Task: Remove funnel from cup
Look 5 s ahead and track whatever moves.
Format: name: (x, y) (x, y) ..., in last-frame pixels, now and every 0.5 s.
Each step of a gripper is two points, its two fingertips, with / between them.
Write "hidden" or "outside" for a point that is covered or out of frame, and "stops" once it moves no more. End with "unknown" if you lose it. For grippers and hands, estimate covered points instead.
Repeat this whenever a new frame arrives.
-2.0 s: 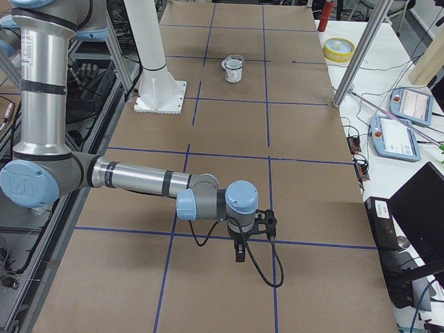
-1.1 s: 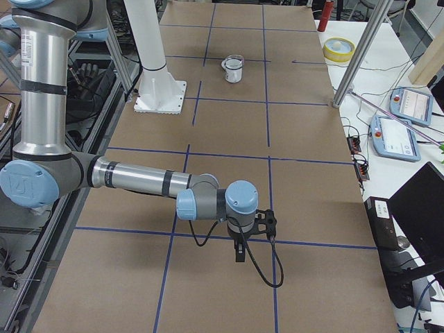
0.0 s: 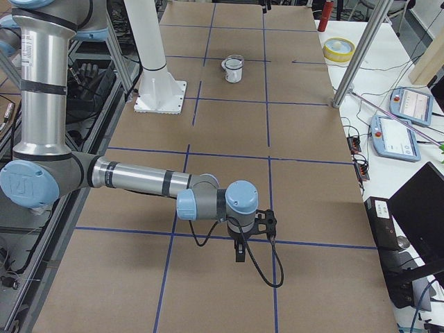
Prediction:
clear funnel: (234, 62) (234, 62) (234, 62) (234, 62) (234, 62) (234, 62) (234, 62) (235, 60) (244, 55) (261, 49) (276, 56)
robot's left gripper: (268, 15)/(264, 18) (258, 35)/(254, 38) (249, 48)/(248, 53) (237, 58)/(237, 65) (233, 63)/(233, 70) (233, 69)/(233, 72) (233, 71)/(233, 71) (235, 66)/(235, 66) (241, 48)/(241, 49) (265, 45)/(265, 45) (287, 55)/(288, 55)

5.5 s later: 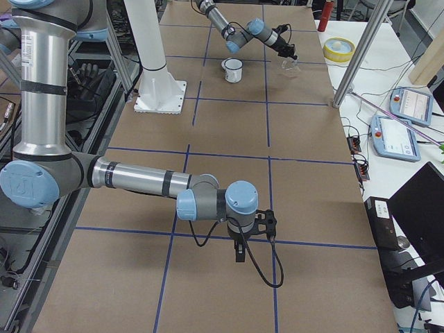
robot's left gripper: (295, 62)/(295, 61) (294, 64)/(297, 63) (286, 59)/(293, 60) (267, 46)/(267, 50) (249, 37)/(245, 41) (241, 42)/(237, 48) (236, 52)/(231, 59) (233, 59)/(230, 65) (233, 60)/(230, 65) stops

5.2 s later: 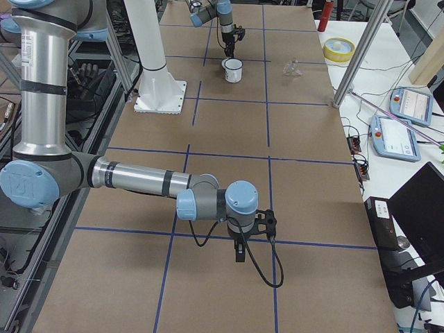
white lid with knob: (230, 63) (233, 53) (235, 48) (236, 54) (235, 59) (234, 61) stops
robot's left gripper: (232, 62)/(230, 64) (236, 48)/(234, 51) (238, 45)/(236, 48) (238, 56)/(237, 58) (236, 58)/(235, 61) stops

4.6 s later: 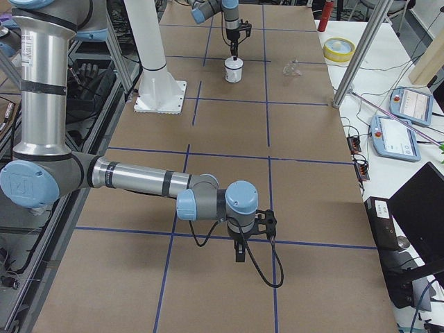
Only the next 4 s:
robot's left gripper: (236, 60)/(235, 64) (237, 56)/(235, 63) (253, 32)/(247, 39) (253, 13)/(250, 19) outside/(245, 6) outside/(241, 1) stops

